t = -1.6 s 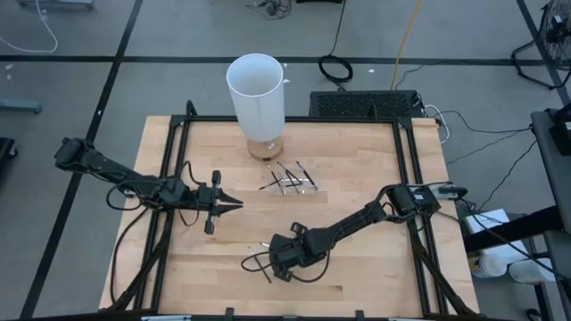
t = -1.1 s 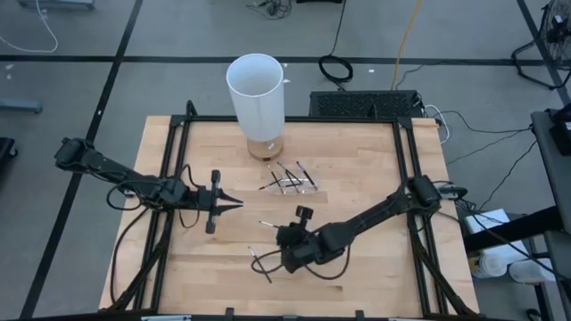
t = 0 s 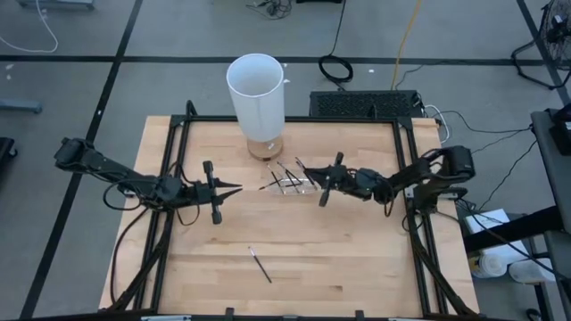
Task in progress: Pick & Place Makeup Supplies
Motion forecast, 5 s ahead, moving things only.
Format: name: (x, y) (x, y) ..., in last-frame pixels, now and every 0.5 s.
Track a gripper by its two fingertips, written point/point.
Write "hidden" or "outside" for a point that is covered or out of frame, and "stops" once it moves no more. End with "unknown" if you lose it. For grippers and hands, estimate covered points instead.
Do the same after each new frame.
robot's right gripper: (305, 168)/(305, 168) (305, 165)/(305, 165) (303, 169)/(303, 169) (305, 171)/(305, 171) (305, 171)/(305, 171) (306, 173)/(306, 173) (306, 173)/(306, 172) (306, 174)/(306, 173) (305, 175)/(306, 173) (305, 174)/(307, 170) (319, 192)/(319, 191)

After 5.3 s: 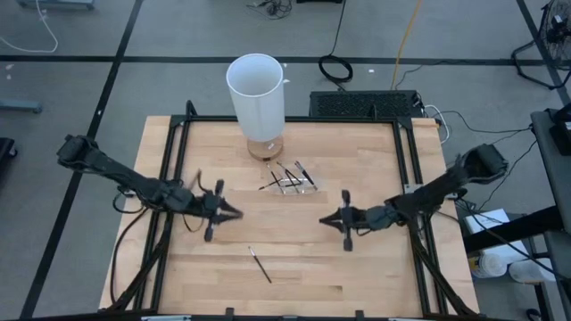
robot's left gripper: (243, 211)/(243, 214) (247, 251)/(246, 254) (256, 263)/(252, 268) (261, 255)/(255, 262) (273, 248)/(269, 256) (276, 246)/(275, 249) (277, 246)/(276, 250) (275, 247)/(272, 257) (255, 238)/(251, 249) (238, 243)/(234, 254) (239, 242)/(234, 254)
robot's right gripper: (318, 220)/(318, 220) (311, 230)/(311, 230) (314, 246)/(314, 246) (314, 247)/(314, 247) (314, 247)/(314, 247) (314, 247)/(314, 247) (315, 247)/(314, 246) (313, 244)/(313, 236) (289, 261)/(288, 252) (272, 256)/(272, 246) (270, 259)/(270, 249)

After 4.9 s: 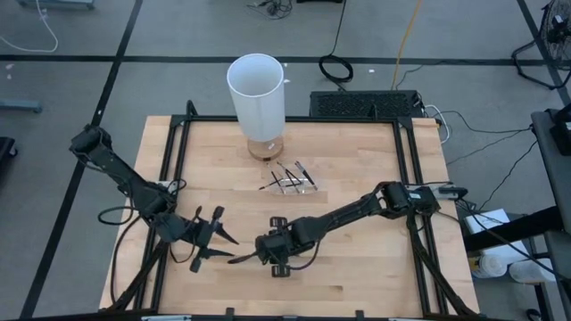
thin makeup brush with silver tip: hidden hidden (276, 250) (273, 254) (259, 266) (255, 280) (259, 263) (257, 251) stops
robot's left gripper: (238, 243)/(234, 254) (239, 242)/(235, 253) (239, 241)/(235, 252) (241, 237)/(238, 248) (236, 248)/(231, 259) (238, 264)/(232, 276) (245, 256)/(242, 269) (253, 248)/(249, 261) (258, 240)/(255, 253) (258, 242)/(255, 254) (256, 248)/(255, 252)
robot's right gripper: (269, 257)/(269, 248) (273, 256)/(274, 247) (282, 255)/(282, 251) (273, 253)/(273, 253) (258, 264)/(258, 264) (258, 292)/(258, 292) (262, 256)/(262, 256) (259, 251)/(259, 251) (256, 243)/(256, 243) (257, 245)/(257, 245) (257, 247)/(257, 247)

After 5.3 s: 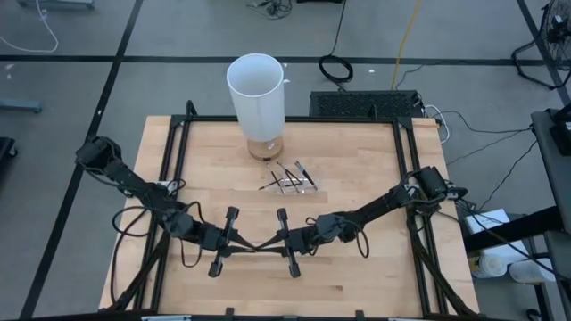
thin makeup brush with silver tip: (254, 249) (265, 226) (271, 175) (323, 208) (327, 204) (327, 204) (326, 205) (322, 209) (316, 221) (310, 227) (304, 232)
robot's left gripper: (256, 249)/(256, 250) (262, 223)/(262, 224) (271, 174)/(271, 175) (272, 180)/(272, 180) (269, 207)/(269, 210) (268, 210)/(267, 218) (268, 209)/(267, 218) (268, 209)/(267, 218) (268, 222)/(266, 231) (280, 239)/(278, 248) (287, 234)/(283, 247)
robot's right gripper: (257, 248)/(257, 248) (263, 240)/(264, 230) (294, 256)/(294, 243) (302, 241)/(302, 231) (328, 221)/(331, 214) (331, 213)/(336, 205) (333, 215)/(337, 207) (338, 215)/(338, 214) (331, 219)/(331, 219) (320, 225)/(320, 225) (311, 233)/(311, 233)

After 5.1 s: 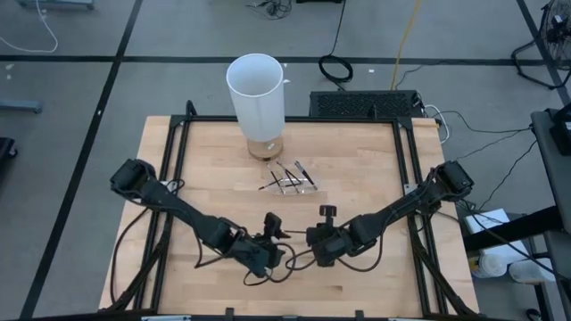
thin makeup brush with silver tip: (303, 233) (300, 232) (299, 232) (298, 231) (298, 231) (297, 230) (302, 237) (309, 249) (317, 260) (318, 265) (320, 264)
robot's left gripper: (289, 234)/(284, 248) (293, 226)/(289, 241) (290, 224)/(287, 234) (288, 226)/(287, 230) (287, 227)/(286, 229) (286, 228)/(285, 228) (283, 225)/(282, 226) (292, 235)/(292, 235) (306, 251)/(305, 252) (308, 256)/(308, 257) (309, 255)/(308, 256)
robot's right gripper: (310, 234)/(310, 234) (300, 233)/(300, 233) (298, 232)/(298, 232) (298, 232)/(298, 232) (297, 231)/(297, 231) (297, 232)/(297, 230) (300, 229)/(301, 218) (333, 247)/(333, 233) (354, 265)/(350, 249) (338, 271)/(336, 253) (331, 275)/(330, 259)

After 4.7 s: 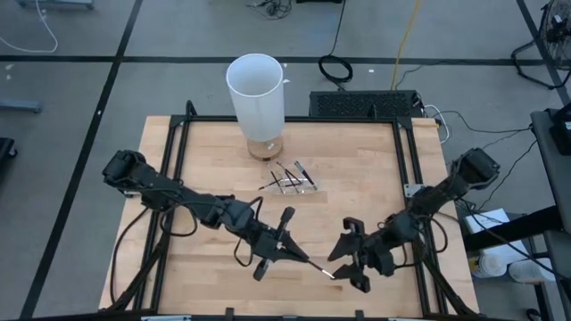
thin makeup brush with silver tip: (317, 267) (322, 262) (320, 260) (317, 255) (311, 244) (304, 233) (295, 190) (292, 170) (290, 172) stops
robot's left gripper: (308, 257)/(307, 258) (310, 253)/(309, 253) (310, 252)/(309, 253) (310, 250)/(309, 253) (297, 234)/(292, 246) (246, 229)/(245, 230) (240, 225)/(240, 225) (239, 219)/(239, 220) (242, 215)/(242, 216) stops
robot's right gripper: (334, 275)/(332, 258) (333, 275)/(331, 262) (328, 265)/(327, 261) (325, 261)/(325, 261) (316, 257)/(316, 257) (303, 232)/(303, 232) (291, 188)/(291, 188) (291, 160)/(291, 160) (287, 171)/(287, 171) stops

